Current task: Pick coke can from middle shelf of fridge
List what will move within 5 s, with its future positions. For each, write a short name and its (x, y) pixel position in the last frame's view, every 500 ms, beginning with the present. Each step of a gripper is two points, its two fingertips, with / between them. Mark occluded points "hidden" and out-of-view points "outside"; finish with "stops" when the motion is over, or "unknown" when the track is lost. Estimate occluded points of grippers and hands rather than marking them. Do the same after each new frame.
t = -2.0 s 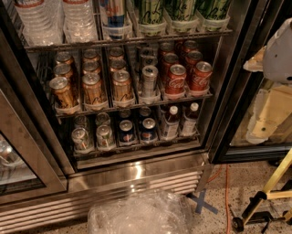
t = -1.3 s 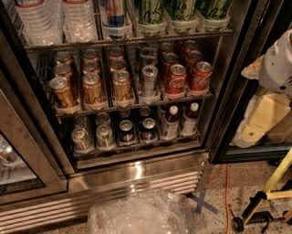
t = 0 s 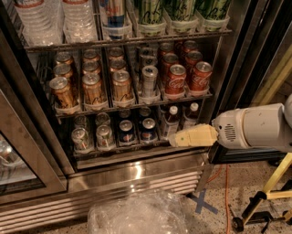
robot gripper: (171, 141)/(179, 133) (171, 133)/(180, 126) (171, 126)/(180, 120) (171, 118)/(181, 113) (171, 109)/(182, 106) (172, 107)/(185, 105) (175, 102)/(194, 101) (176, 102)/(199, 100) (181, 100)/(208, 98) (186, 96)/(216, 95) (189, 91)/(219, 90)

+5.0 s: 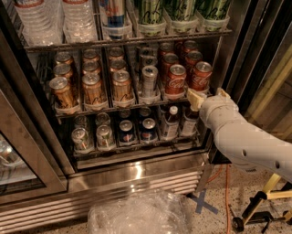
red Coca-Cola can: (200, 78) (200, 78) (200, 78) (200, 78) (200, 78) (200, 78) (200, 78) (199, 78) (199, 78) (203, 72) (205, 64)
red Coca-Cola can: (192, 67) (192, 67) (192, 67) (192, 67) (192, 67) (192, 67) (192, 67) (192, 67) (192, 67) (193, 69) (197, 75)
red Coca-Cola can: (188, 56) (188, 56) (188, 56) (188, 56) (188, 56) (188, 56) (188, 56) (188, 56) (188, 56) (188, 57) (190, 62)
robot gripper: (189, 91)/(219, 90) (187, 86)/(220, 85) (190, 84)/(217, 83) (188, 82)/(216, 81) (187, 78)/(215, 78) (187, 76)/(214, 76) (187, 75)/(214, 77) (188, 76)/(212, 77) (189, 76)/(211, 78) (192, 70)/(215, 72) (195, 62)/(218, 63)

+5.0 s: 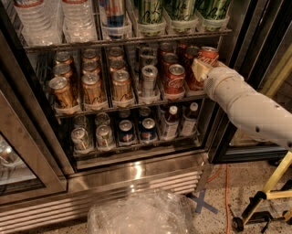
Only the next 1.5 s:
red Coca-Cola can: (205, 64) (205, 72) (203, 88) (201, 96)
robot gripper: (195, 62)/(218, 63) (196, 69)/(219, 69) (194, 84)/(217, 83) (192, 93)/(214, 90)

